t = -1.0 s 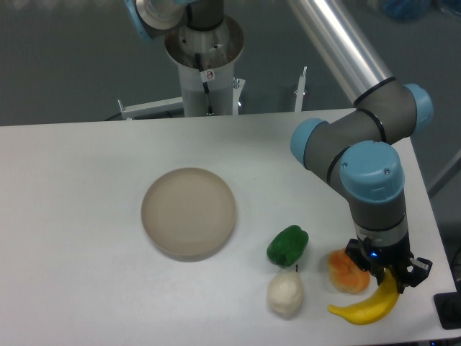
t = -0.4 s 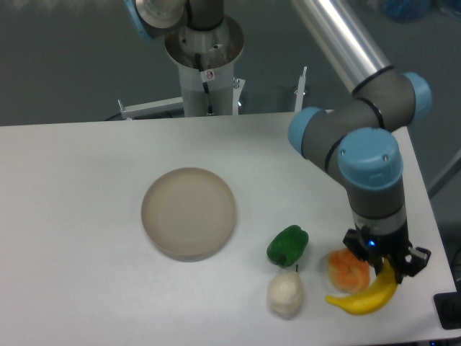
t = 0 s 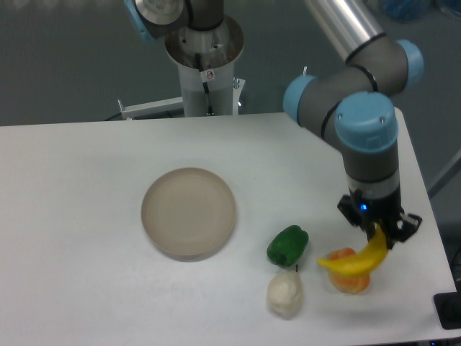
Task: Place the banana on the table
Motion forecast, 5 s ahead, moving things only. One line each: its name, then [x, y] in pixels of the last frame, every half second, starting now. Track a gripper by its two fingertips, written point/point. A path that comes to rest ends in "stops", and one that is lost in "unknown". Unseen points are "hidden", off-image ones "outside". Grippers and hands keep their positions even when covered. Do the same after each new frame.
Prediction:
yellow banana: [363, 255] [352, 206] [339, 183] [318, 180] [305, 181] stops
gripper: [389, 244]/[376, 240] [373, 200]/[362, 196] [359, 182]/[351, 177] [332, 184]/[326, 178] [319, 182]/[312, 176] [316, 182]/[309, 176] [318, 181]/[310, 175] [318, 180]/[311, 174] [320, 182]/[309, 172] [345, 188]/[317, 166] [374, 198]/[339, 178]

